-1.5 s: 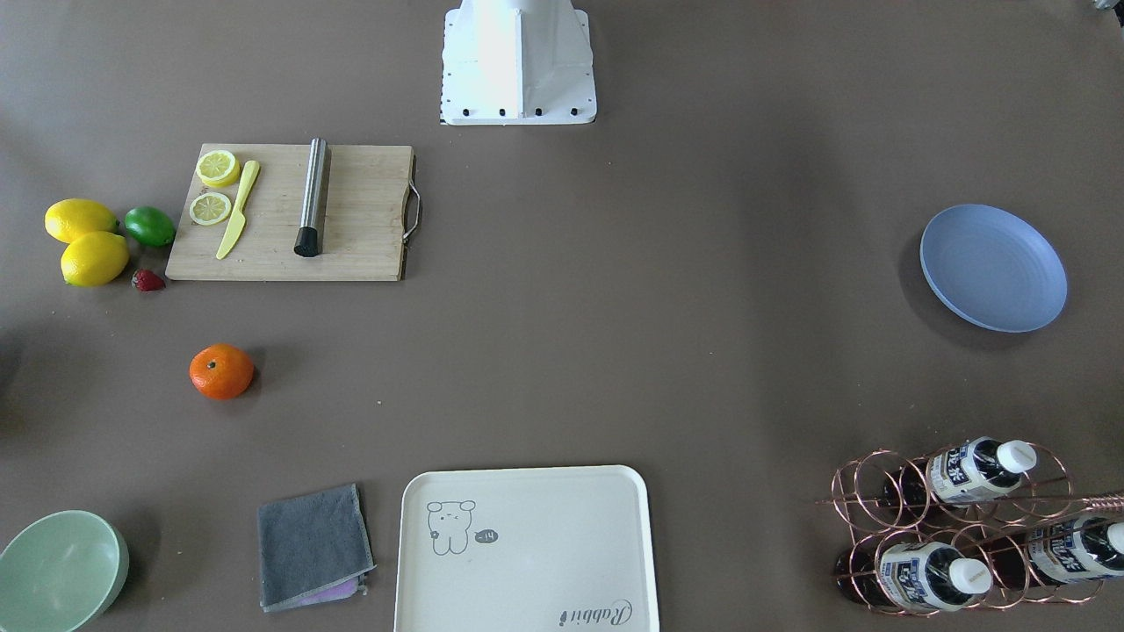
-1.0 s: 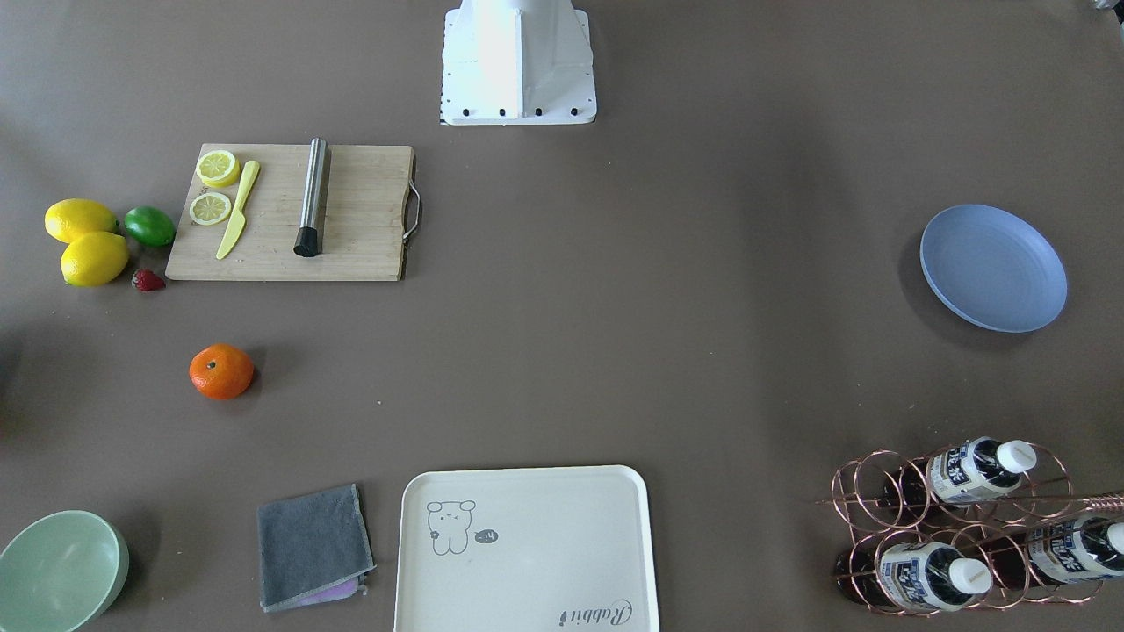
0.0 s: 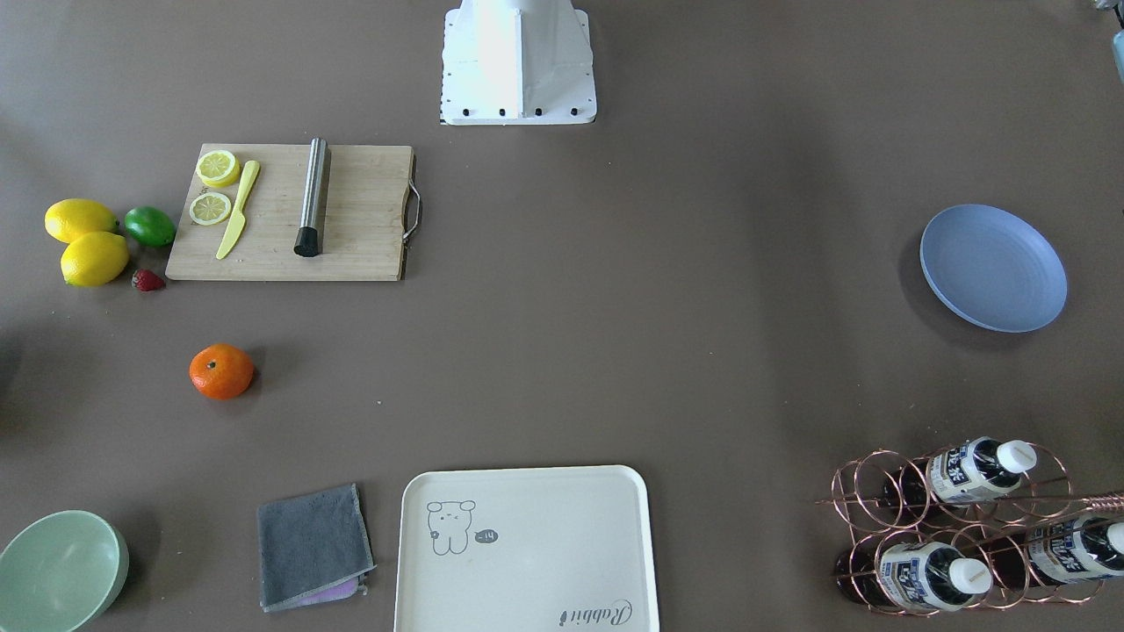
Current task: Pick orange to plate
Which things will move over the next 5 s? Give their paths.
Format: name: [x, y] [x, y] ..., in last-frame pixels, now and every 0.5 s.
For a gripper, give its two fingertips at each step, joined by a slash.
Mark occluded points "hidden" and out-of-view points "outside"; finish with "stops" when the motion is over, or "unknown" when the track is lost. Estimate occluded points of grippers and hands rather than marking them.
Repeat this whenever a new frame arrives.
robot's left gripper: outside outside outside/[1118, 206] outside/[1112, 199] outside/[1110, 194] outside/[1108, 195] outside/[1093, 214] outside/[1095, 261] outside/[1079, 279] [1119, 291]/[1064, 280] [1096, 290]/[1048, 278]

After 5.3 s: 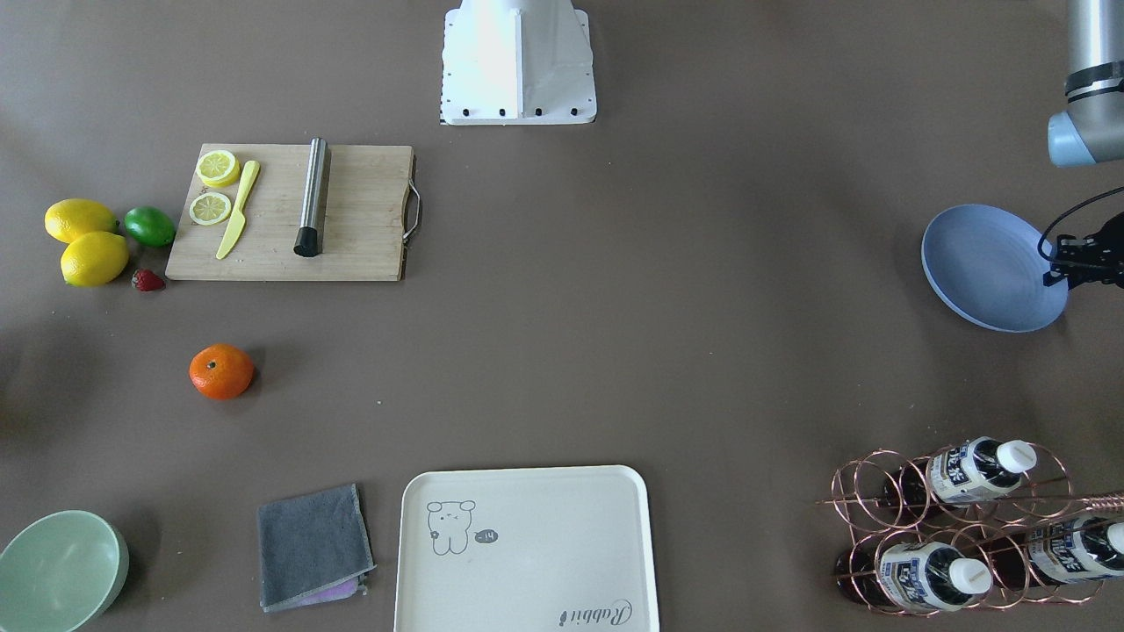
blue plate: [994, 267] [941, 267] [837, 271] [691, 281] [554, 290] [540, 292] [534, 293] stops
orange: [221, 370] [221, 370] [221, 370] [221, 370] [221, 370] [221, 370] [287, 347] [384, 313] [473, 285] [528, 273] [525, 275]
robot's left gripper: [1080, 289]/[1051, 282] [1034, 287]/[1030, 286] [920, 272]/[917, 272] [734, 283]/[732, 283] [626, 283]/[623, 283] [609, 286]/[607, 286] [599, 284]/[596, 284] [683, 292]/[634, 288] [861, 318]/[803, 308] [894, 322]/[836, 311] [895, 321]/[837, 310]
robot's right gripper: outside [0, 303]/outside [97, 304]/[24, 316] [194, 331]/[123, 341] [236, 369]/[169, 380] [259, 372]/[192, 382] [261, 372]/[205, 381] [358, 338]/[305, 347] [527, 273]/[477, 278] [554, 278]/[506, 281] [551, 281]/[502, 283]

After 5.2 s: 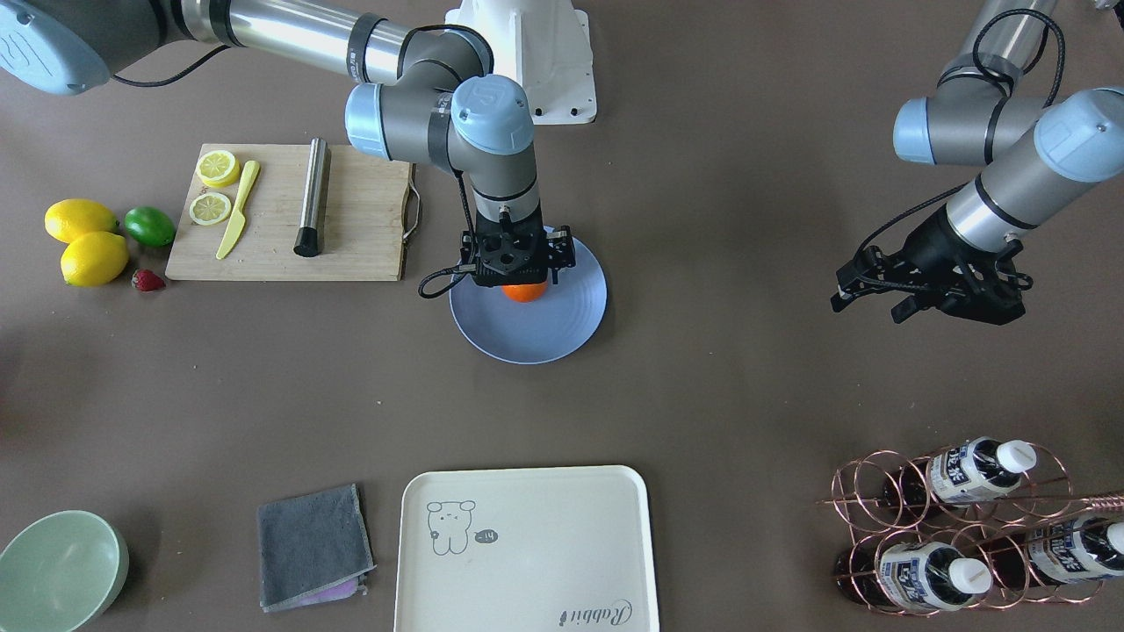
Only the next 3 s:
robot's left gripper: [894, 321]/[836, 310] [952, 307]/[892, 296] [1118, 274]/[1053, 258] outside outside outside outside
robot's right gripper: [554, 281]/[495, 284] [436, 310]/[370, 316] [67, 312]/outside outside outside stops

